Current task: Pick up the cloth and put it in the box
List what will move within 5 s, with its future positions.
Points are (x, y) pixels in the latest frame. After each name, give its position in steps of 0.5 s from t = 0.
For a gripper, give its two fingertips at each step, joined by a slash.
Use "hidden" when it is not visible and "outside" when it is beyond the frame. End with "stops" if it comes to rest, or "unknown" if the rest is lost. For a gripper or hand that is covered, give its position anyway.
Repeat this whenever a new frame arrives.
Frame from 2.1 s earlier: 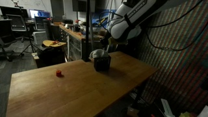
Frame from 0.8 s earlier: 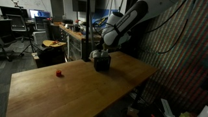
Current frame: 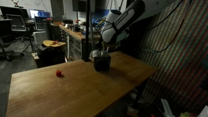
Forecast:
light grey cloth: (99, 55) (99, 55) (99, 56) (99, 57) (97, 58) (94, 59) stops
black perforated box: (102, 63) (102, 63) (102, 63) (102, 63) (100, 65) (98, 66) stops
gripper: (100, 50)/(99, 50) (101, 51)/(101, 51) (101, 54)/(101, 54) (101, 57)/(101, 57) (99, 60)/(99, 60) (96, 62)/(96, 62) (95, 64)/(95, 64) (97, 61)/(97, 61) (99, 55)/(98, 55) (97, 51)/(94, 52) (96, 48)/(87, 51)

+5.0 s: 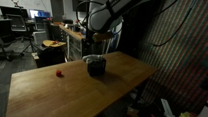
gripper: (96, 48)/(87, 51) (91, 51)/(82, 55) (88, 50)/(79, 56) (90, 53)/(81, 59) (89, 53)/(81, 59) (89, 54)/(81, 60) (87, 55)/(81, 60) (85, 56)/(83, 58) (86, 55)/(85, 56) (88, 52)/(87, 52) (92, 54)/(91, 54)

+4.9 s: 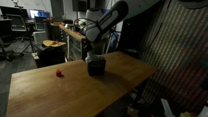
light grey cloth: (94, 58) (95, 58) (95, 59) (97, 60) (98, 62) (99, 63) (96, 64) (94, 64) (92, 63) stops
black perforated box: (97, 67) (97, 67) (97, 68) (99, 69) (100, 69) (100, 70) (98, 71) (95, 71) (93, 71) stops
gripper: (90, 53)/(90, 53) (94, 55)/(94, 55) (96, 54)/(96, 55) (100, 58)/(100, 58) (102, 62)/(102, 62) (104, 65)/(103, 66) (100, 67)/(100, 67) (97, 66)/(96, 67) (98, 63)/(92, 66) (100, 57)/(91, 61) (101, 54)/(92, 57)

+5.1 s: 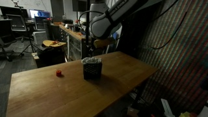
gripper: (101, 53)/(91, 57) (104, 51)/(95, 54) (107, 54)/(98, 56) (107, 55)/(98, 57) (107, 56)/(98, 58) (105, 57)/(98, 59) (102, 58)/(100, 58) (101, 58)/(100, 58) (100, 57)/(99, 57) (98, 56)/(97, 56) (98, 60)/(97, 61)

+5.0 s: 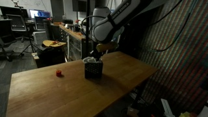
light grey cloth: (93, 61) (93, 63) (93, 64) (93, 65) (93, 66) (94, 65) (95, 65) (95, 65) (95, 65) (95, 66) (96, 68)
black perforated box: (94, 69) (94, 70) (94, 71) (95, 71) (96, 72) stops
gripper: (98, 60)/(97, 61) (99, 64)/(98, 64) (101, 68)/(101, 68) (102, 69)/(100, 70) (102, 63)/(96, 65) (103, 53)/(93, 57) (99, 55)/(94, 57) (95, 56)/(94, 56) (93, 58)/(93, 58) (92, 63)/(92, 63) (93, 67)/(93, 67)

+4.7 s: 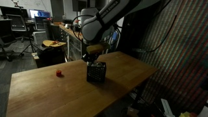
gripper: (92, 65)/(92, 65) (94, 68)/(94, 68) (95, 68)/(95, 68) (95, 62)/(91, 64) (95, 57)/(90, 59) (93, 60)/(93, 60) (95, 61)/(95, 61) (97, 61)/(97, 61) (97, 62)/(97, 62) stops

